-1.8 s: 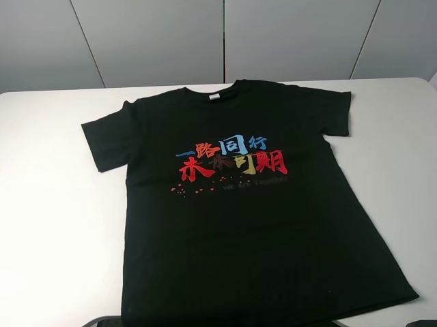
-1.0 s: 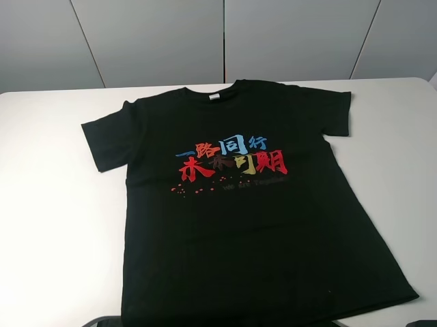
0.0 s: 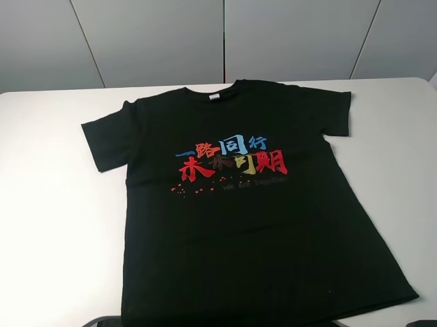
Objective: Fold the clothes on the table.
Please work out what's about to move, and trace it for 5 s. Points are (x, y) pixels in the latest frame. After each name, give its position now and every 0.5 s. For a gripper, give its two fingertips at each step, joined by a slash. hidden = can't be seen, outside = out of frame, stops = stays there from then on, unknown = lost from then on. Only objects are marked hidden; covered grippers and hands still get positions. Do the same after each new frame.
left gripper: outside outside outside outside (99, 158)/(98, 134) (130, 192)/(133, 166) (138, 204)/(141, 178) (139, 197)/(141, 186) (136, 194)/(137, 190) stops
right gripper: outside outside outside (397, 105)/(409, 93) (342, 142)/(352, 120) (331, 147)/(336, 124) (330, 147)/(335, 124) (329, 146)/(334, 123) (326, 149)/(329, 127) (321, 153)/(320, 131) (319, 158)/(315, 136)

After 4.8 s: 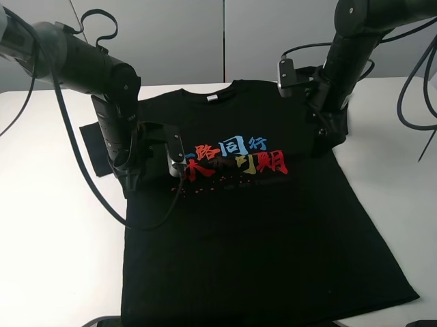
black printed T-shirt: (241, 206) (241, 206) (241, 206) (243, 206) (242, 198) (239, 161) (238, 82) (241, 51) (237, 89) (238, 129) (236, 154)
left gripper: (135, 194)/(136, 191) (134, 194)/(136, 191) (134, 194)/(135, 191) (134, 194)/(135, 191) (142, 174)/(144, 171) (148, 123)/(149, 120) (145, 61)/(147, 59) outside (129, 53)/(132, 51) (113, 124)/(117, 122) (105, 145)/(109, 142)
right gripper: (319, 156)/(315, 134) (320, 161)/(315, 138) (321, 166)/(315, 143) (324, 160)/(321, 150) (327, 141)/(324, 137) (330, 96)/(328, 91) (335, 37)/(333, 33) outside (341, 72)/(337, 68) (346, 124)/(343, 120) (351, 168)/(347, 164)

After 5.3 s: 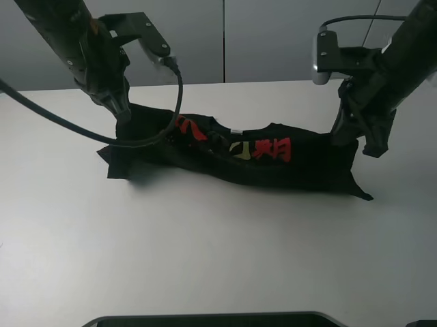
black printed T-shirt: (236, 152) (239, 140) (238, 134) (236, 134) stops
left gripper: (124, 121)/(128, 118) (147, 117)/(150, 115) (157, 116)/(159, 113) (158, 113)/(164, 109) (147, 106)/(163, 102) (107, 102)/(145, 107) (110, 124)/(144, 121) (105, 138)/(138, 134) (105, 145)/(137, 141) stops
right gripper: (338, 144)/(335, 140) (339, 121)/(336, 117) (329, 111)/(327, 107) (320, 114)/(316, 105) (316, 115)/(310, 102) (312, 103)/(304, 94) (353, 100)/(307, 108) (348, 119)/(306, 122) (355, 128)/(314, 128) (357, 134)/(317, 135) (348, 141)/(314, 142)

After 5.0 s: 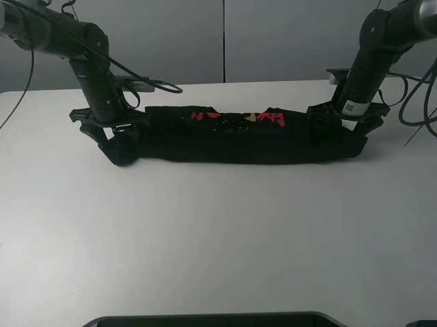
black printed T-shirt: (234, 136) (236, 136) (234, 136) (233, 128) (206, 123) (187, 127) (180, 130) (176, 133) stops
left gripper: (106, 147)/(137, 142) (109, 148)/(139, 143) (109, 148)/(139, 143) (109, 148)/(139, 143) (109, 148)/(139, 143) (109, 148)/(139, 143) (109, 148)/(139, 143) (108, 147)/(139, 142) (105, 116)/(139, 115) (108, 70)/(145, 72) (102, 58)/(140, 61)
right gripper: (348, 141)/(314, 142) (329, 144)/(319, 142) (322, 144)/(316, 142) (316, 114)/(312, 112) (256, 87)/(253, 83) (199, 97)/(197, 93) (181, 110)/(178, 106) (169, 121)/(166, 117) (165, 118)/(162, 114) (150, 97)/(153, 93) (162, 75)/(176, 69)

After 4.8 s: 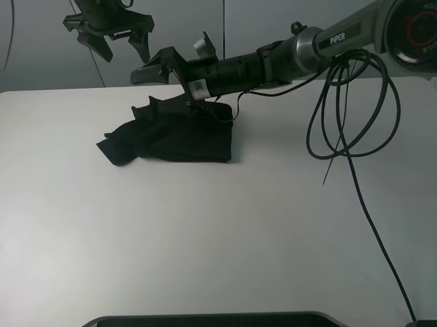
left gripper: (110, 61)/(147, 63) (90, 54)/(129, 57) (70, 47)/(112, 51) (59, 43)/(102, 48) outside outside outside outside outside outside outside
right gripper: (131, 79)/(143, 74) (209, 70)/(227, 61) (287, 61)/(311, 49) (330, 56)/(358, 42) outside outside outside outside outside outside outside

